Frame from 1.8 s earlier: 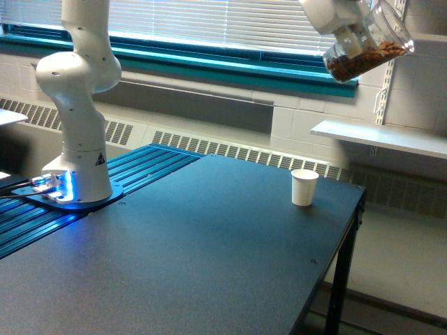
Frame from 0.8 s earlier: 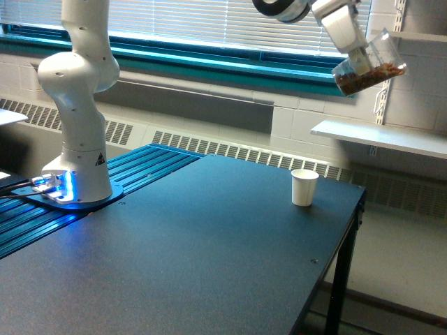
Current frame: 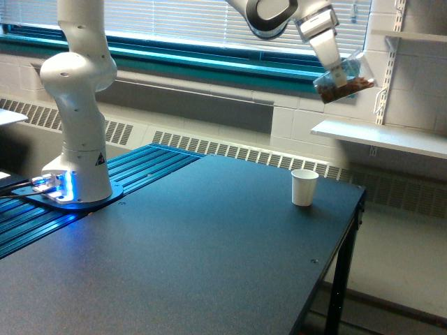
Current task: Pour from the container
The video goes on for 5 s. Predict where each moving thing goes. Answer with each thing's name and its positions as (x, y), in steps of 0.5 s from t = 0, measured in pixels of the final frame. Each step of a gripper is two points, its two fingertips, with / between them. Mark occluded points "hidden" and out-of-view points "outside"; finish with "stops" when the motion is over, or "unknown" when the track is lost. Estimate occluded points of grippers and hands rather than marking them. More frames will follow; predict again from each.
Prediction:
clear glass container: (344, 78) (324, 88) (307, 101) (295, 110) (286, 118) (281, 127) (277, 135) (278, 139) (279, 144) (277, 151) (279, 154)
brown almonds: (343, 89) (324, 100) (306, 111) (294, 120) (285, 127) (279, 136) (275, 143) (276, 147) (277, 152) (276, 158) (277, 161)
gripper: (342, 84)/(342, 83) (322, 94)/(322, 94) (305, 106)/(305, 106) (294, 115)/(294, 114) (284, 124)/(284, 123) (277, 134)/(277, 133) (277, 138)/(277, 137) (277, 142)/(277, 141) (279, 146)/(279, 145) (276, 154)/(276, 153) (278, 155)/(278, 154)

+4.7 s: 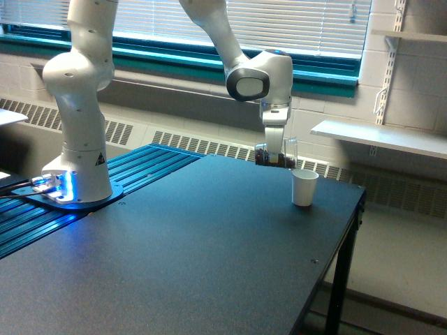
clear glass container: (277, 154) (279, 154) (279, 156) (280, 158) (281, 159) (283, 160) (286, 159) stops
brown almonds: (275, 161) (277, 161) (278, 163) (278, 165) (280, 167) (281, 168) (285, 169) (285, 170) (286, 172) stops
gripper: (276, 156)/(276, 155) (278, 156)/(278, 155) (276, 159)/(276, 158) (279, 159)/(279, 158) (279, 162)/(279, 161) (281, 162)/(281, 161) stops

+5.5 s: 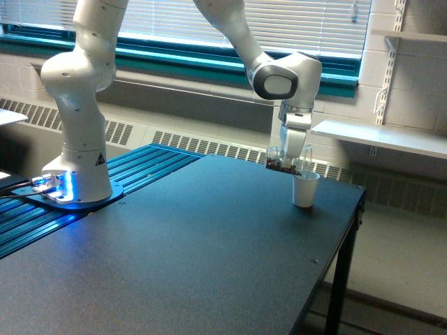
brown almonds: (289, 174) (291, 176) (293, 177) (294, 179) (295, 180) (296, 181) (297, 182) (298, 183) (298, 184) (301, 185) (304, 187)

